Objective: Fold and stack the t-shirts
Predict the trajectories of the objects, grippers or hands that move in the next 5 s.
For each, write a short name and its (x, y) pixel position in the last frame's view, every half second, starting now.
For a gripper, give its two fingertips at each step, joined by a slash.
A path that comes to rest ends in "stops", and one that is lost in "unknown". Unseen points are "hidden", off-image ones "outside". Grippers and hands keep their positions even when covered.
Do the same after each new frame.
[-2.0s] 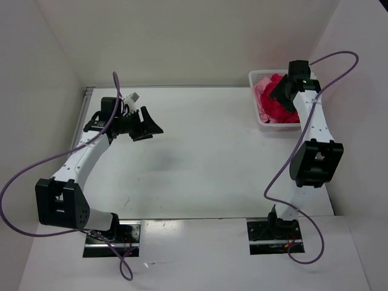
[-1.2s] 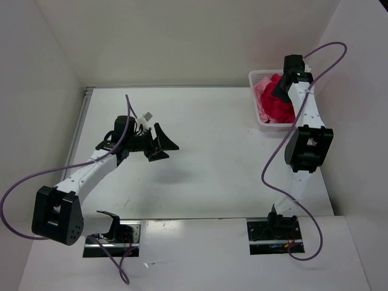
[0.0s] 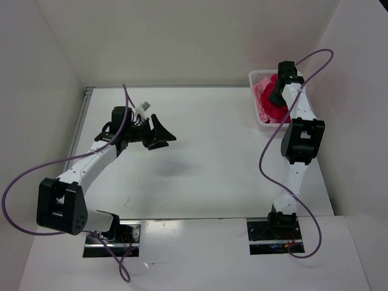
red t-shirt: (283, 101) (283, 97) (241, 106) (216, 126) (215, 159) (215, 166) (215, 169) (215, 169) (215, 166) (210, 157) (192, 131)
robot's left gripper: (169, 143)/(176, 138) (168, 122)/(175, 117) (150, 112)/(157, 104) (142, 120)/(149, 113) (170, 157)/(180, 155) (178, 172)/(187, 171) (166, 170)/(172, 166) (169, 174)/(175, 170) (184, 180)/(194, 176) (196, 170)/(196, 170) (153, 109)/(153, 109)
robot's right gripper: (274, 104)/(278, 106) (285, 65)/(285, 65) outside (228, 64)/(228, 64) (221, 80)/(221, 80) (224, 132)/(225, 132) (195, 164)/(202, 163) (199, 169)/(204, 169) (207, 159)/(207, 159) (230, 143)/(230, 143) (225, 99)/(225, 99)

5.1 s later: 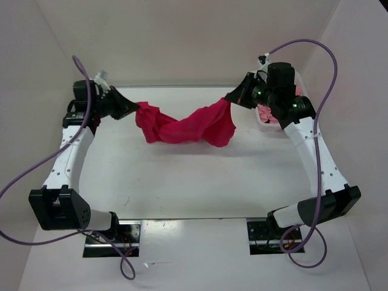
red t-shirt: (189, 126) (186, 136) (187, 140) (189, 134) (189, 133) (190, 134) (189, 136) (183, 139) (179, 143) stops
robot's left gripper: (139, 106)/(139, 106) (128, 98)/(128, 98) (135, 99)/(138, 96) (133, 126)/(141, 118) (139, 132)/(153, 128) (144, 127)/(153, 125) (151, 123)/(151, 123) (132, 119)/(132, 119) (138, 119)/(138, 119) (114, 126)/(128, 115) (129, 152)/(130, 150)
robot's right gripper: (226, 97)/(226, 97) (233, 102)/(233, 102) (226, 102)/(226, 102) (232, 108)/(232, 108) (231, 113)/(231, 113) (226, 115)/(226, 115) (221, 120)/(221, 120) (227, 115)/(227, 115) (225, 118)/(225, 118) (226, 106)/(227, 107) (230, 123)/(234, 125)

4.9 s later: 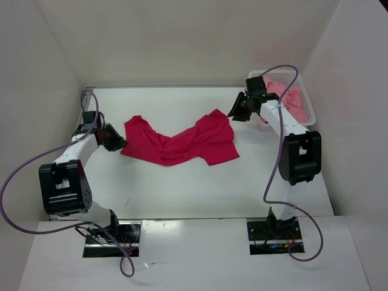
red t-shirt: (180, 141) (180, 141) (180, 141) (180, 141) (180, 141) (180, 139) (180, 134) (191, 69) (190, 59) (188, 50) (185, 87)
robot's left gripper: (126, 145)/(127, 144) (125, 156)/(128, 152) (123, 157)/(126, 152) (124, 153)/(124, 153) (123, 154)/(123, 154) (123, 151)/(123, 151) (125, 113)/(125, 113) (68, 26)/(68, 26) (94, 55)/(94, 55) (100, 44)/(100, 44) (101, 73)/(101, 73)
robot's right gripper: (228, 116)/(233, 119) (231, 138)/(234, 140) (232, 141)/(235, 143) (241, 145)/(246, 149) (237, 153)/(244, 157) (236, 155)/(236, 155) (240, 108)/(240, 108) (313, 9)/(313, 9) (265, 20)/(265, 20) (252, 26)/(252, 26) (245, 73)/(245, 73)

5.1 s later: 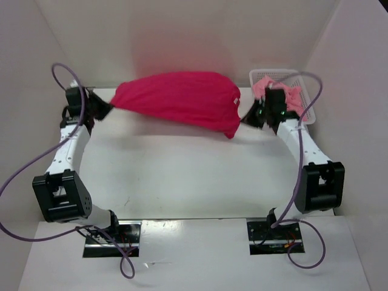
red t-shirt: (184, 101) (181, 129) (181, 129) (180, 126) (179, 124) (179, 123) (179, 123) (179, 123) (179, 122) (178, 122) (180, 130)
robot's left gripper: (113, 106)/(113, 106) (117, 151)/(117, 151) (116, 156)/(116, 156) (116, 147)/(116, 147) (117, 141)/(117, 141) (109, 141)/(113, 134) (115, 164)/(118, 159) (119, 159)/(119, 159) (117, 154)/(117, 154) (114, 154)/(114, 154) (111, 160)/(111, 160)
robot's right gripper: (240, 123)/(240, 123) (245, 157)/(245, 157) (245, 153)/(245, 153) (239, 121)/(239, 121) (233, 108)/(233, 108) (229, 100)/(232, 102) (240, 133)/(240, 133) (238, 143)/(242, 144) (240, 144)/(240, 144) (244, 141)/(244, 141) (250, 154)/(250, 154)

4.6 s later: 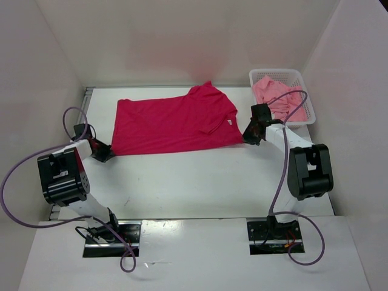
red t-shirt: (178, 122) (181, 132) (181, 134) (181, 134) (181, 134) (181, 134) (181, 134) (181, 134) (181, 135) (181, 145) (181, 151)
robot's left gripper: (114, 155)/(114, 155) (111, 162)/(111, 162) (104, 167)/(114, 152) (152, 156)/(152, 156) (143, 158)/(143, 158) (140, 162)/(140, 161) (138, 157)/(139, 156) (151, 157)/(151, 157) (151, 161)/(151, 161) (153, 176)/(153, 176) (130, 132)/(132, 130)
robot's right gripper: (245, 141)/(245, 141) (250, 155)/(250, 155) (247, 156)/(247, 156) (218, 149)/(222, 151) (214, 148)/(218, 150) (213, 144)/(214, 144) (202, 128)/(205, 130) (193, 149)/(193, 149) (189, 159)/(189, 159) (191, 171)/(191, 171) (190, 150)/(192, 151)

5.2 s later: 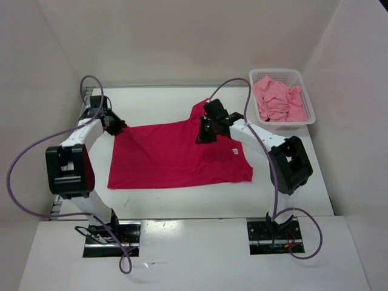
robot's left gripper: (123, 130)/(126, 127) (111, 124)/(118, 117) (111, 128)/(118, 122) (114, 127)/(119, 122) (119, 127)/(119, 127) (117, 126)/(117, 126) (116, 127)/(116, 127) (116, 130)/(116, 130) stops
robot's right gripper: (197, 142)/(197, 142) (207, 127)/(207, 127) (208, 116)/(210, 117) (202, 108)/(207, 110) (198, 111)/(201, 113) (191, 113)/(192, 114) (196, 98)/(197, 99) (211, 92)/(212, 93) (201, 95)/(209, 98) (199, 97)/(206, 100) (200, 100)/(201, 100)

